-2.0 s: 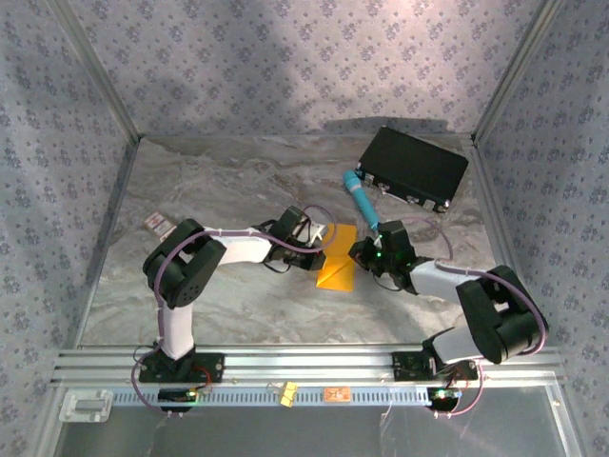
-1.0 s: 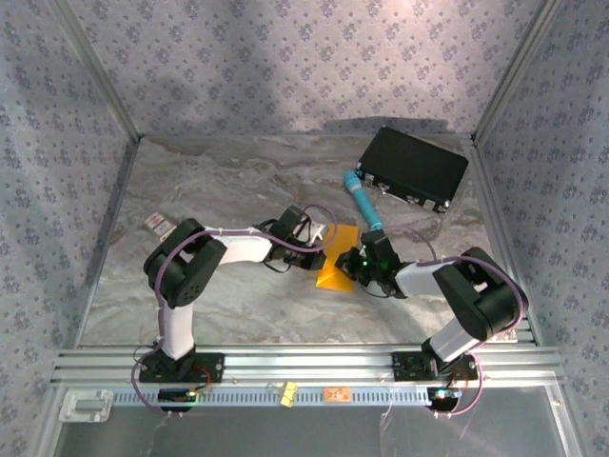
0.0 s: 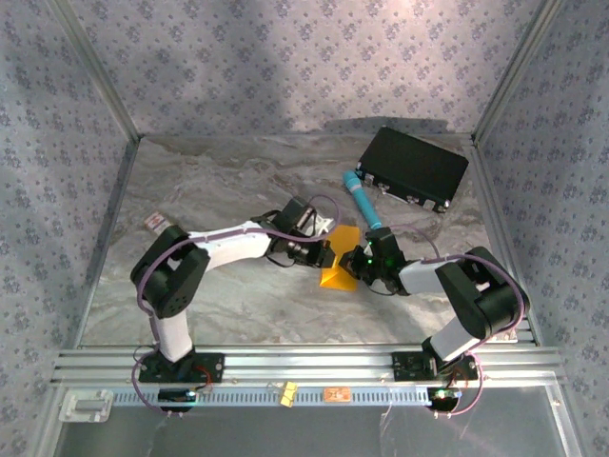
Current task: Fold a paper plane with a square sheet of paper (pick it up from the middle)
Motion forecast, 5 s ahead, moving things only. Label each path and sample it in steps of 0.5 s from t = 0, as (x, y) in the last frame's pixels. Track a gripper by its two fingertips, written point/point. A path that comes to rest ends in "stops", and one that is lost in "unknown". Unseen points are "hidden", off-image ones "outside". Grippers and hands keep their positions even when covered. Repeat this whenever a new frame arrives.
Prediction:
robot's left gripper: (334, 265)/(335, 265) (340, 276)/(341, 276) (339, 280)/(339, 280) (337, 284)/(337, 284) (333, 286)/(334, 286) (327, 292)/(327, 292) (335, 273)/(335, 273) (332, 281)/(333, 281) stops
robot's right gripper: (340, 263)/(340, 263) (342, 264)/(343, 264) (343, 264)/(343, 265) (343, 265)/(343, 265) (343, 265)/(343, 265) (342, 265)/(342, 265) (342, 265)/(342, 265) (342, 265)/(342, 265) (335, 268)/(335, 268) (336, 268)/(336, 268) (354, 257)/(355, 257)

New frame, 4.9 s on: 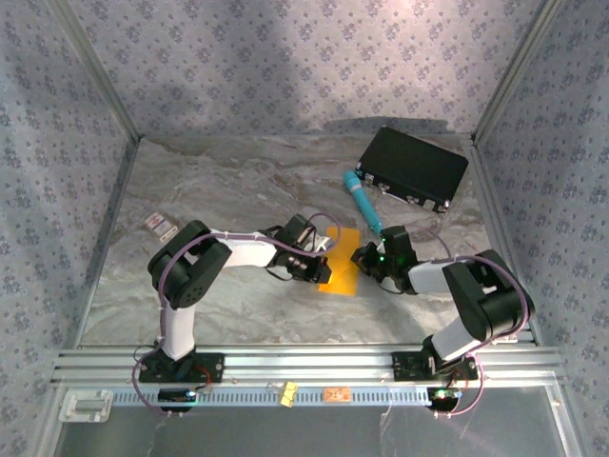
robot's left gripper: (329, 282)/(329, 282) (329, 282)/(329, 282) (329, 282)/(329, 282) (341, 269)/(342, 269) (340, 276)/(341, 276) (335, 276)/(338, 276) (331, 281)/(332, 281) (328, 284)/(329, 284) stops
robot's right gripper: (352, 258)/(352, 258) (348, 254)/(349, 255) (346, 265)/(346, 266) (346, 265)/(346, 265) (347, 264)/(347, 264) (347, 264)/(347, 264) (347, 264)/(347, 264) (346, 264)/(346, 264) (337, 266)/(337, 266) (332, 272)/(332, 272) (339, 265)/(339, 265)

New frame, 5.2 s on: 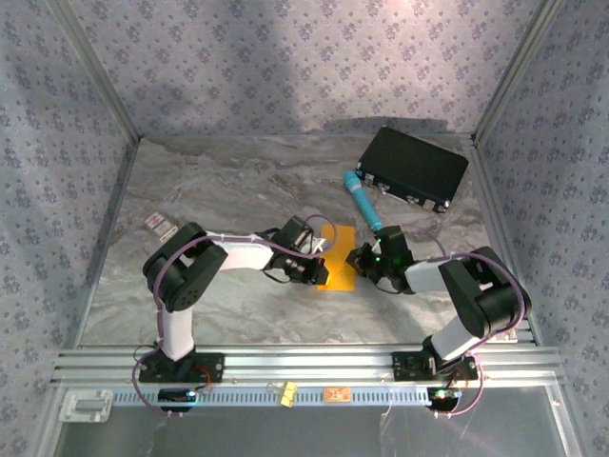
robot's left gripper: (326, 283)/(326, 283) (326, 283)/(326, 283) (324, 281)/(325, 281) (332, 276)/(333, 276) (329, 276)/(331, 277) (321, 288)/(322, 288) (326, 272)/(327, 272) (331, 265)/(332, 265) (326, 273)/(326, 273) (327, 280)/(327, 280) (326, 280)/(327, 280)
robot's right gripper: (347, 260)/(347, 260) (346, 255)/(347, 255) (345, 262)/(345, 263) (345, 263)/(345, 263) (346, 263)/(346, 263) (347, 263)/(347, 263) (348, 260)/(351, 262) (352, 272)/(358, 275) (350, 278)/(358, 283) (351, 283)/(360, 290) (347, 286)/(356, 292)

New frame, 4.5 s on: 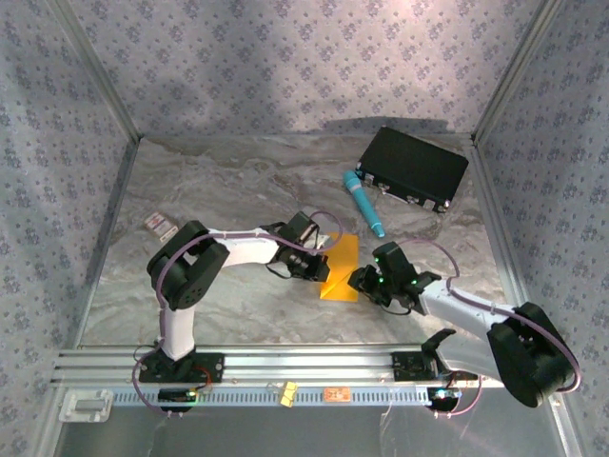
robot's left gripper: (327, 280)/(327, 280) (326, 280)/(327, 280) (327, 280)/(327, 280) (327, 280)/(327, 280) (327, 280)/(327, 280) (327, 280)/(327, 280) (325, 279)/(328, 280) (315, 259)/(324, 259) (292, 260)/(303, 260) (264, 255)/(279, 252) (252, 257)/(271, 253)
robot's right gripper: (351, 283)/(360, 290) (347, 286)/(356, 292) (342, 282)/(352, 290) (342, 268)/(351, 276) (345, 263)/(352, 270) (347, 265)/(351, 268) (348, 264)/(350, 266) (349, 263)/(350, 264) (353, 261)/(354, 262) (343, 251)/(344, 251) (345, 249)/(346, 249)

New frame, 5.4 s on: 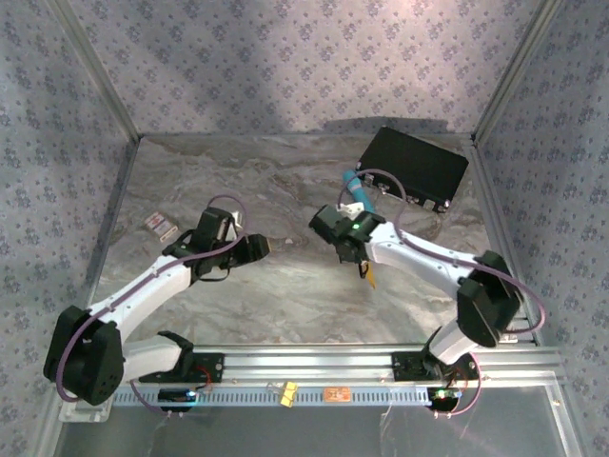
orange folded paper: (360, 252) (338, 258) (329, 264) stops
robot's left gripper: (246, 255)/(266, 248) (215, 252)/(234, 239) (225, 255)/(242, 242) (263, 266)/(280, 257) (269, 267)/(286, 257) (279, 265)/(295, 256) (298, 269)/(309, 263) (307, 269)/(314, 265) (310, 270)/(315, 267) stops
robot's right gripper: (362, 244)/(363, 244) (325, 255)/(329, 254) (309, 258)/(320, 258) (339, 270)/(341, 271) (341, 283)/(342, 284) stops

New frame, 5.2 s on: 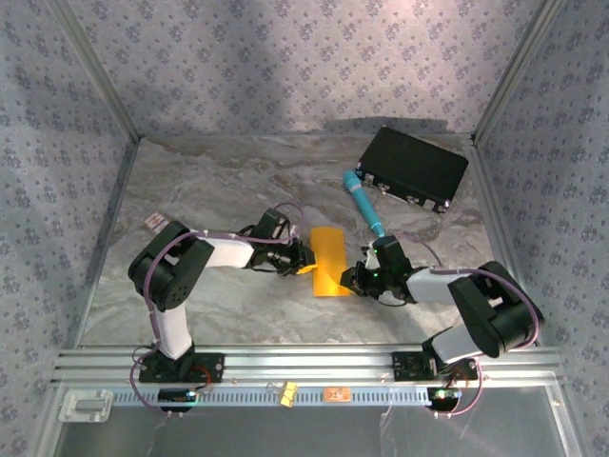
orange folded paper: (330, 262) (329, 262) (329, 263) (329, 263) (329, 262) (329, 262) (329, 261) (323, 261) (317, 261) stops
robot's left gripper: (313, 267)/(317, 265) (312, 267)/(318, 262) (310, 267)/(318, 262) (311, 267)/(317, 263) (310, 267)/(317, 263) (312, 268)/(317, 264) (314, 266)/(318, 264) (311, 268)/(312, 267) (303, 266)/(304, 265) stops
robot's right gripper: (339, 283)/(341, 284) (339, 283)/(341, 284) (339, 283)/(341, 284) (339, 283)/(341, 284) (339, 282)/(341, 284) (339, 281)/(340, 283) (338, 281)/(340, 283) (333, 278)/(342, 283) (317, 285)/(331, 277) (309, 300)/(320, 283) (309, 292)/(318, 278)

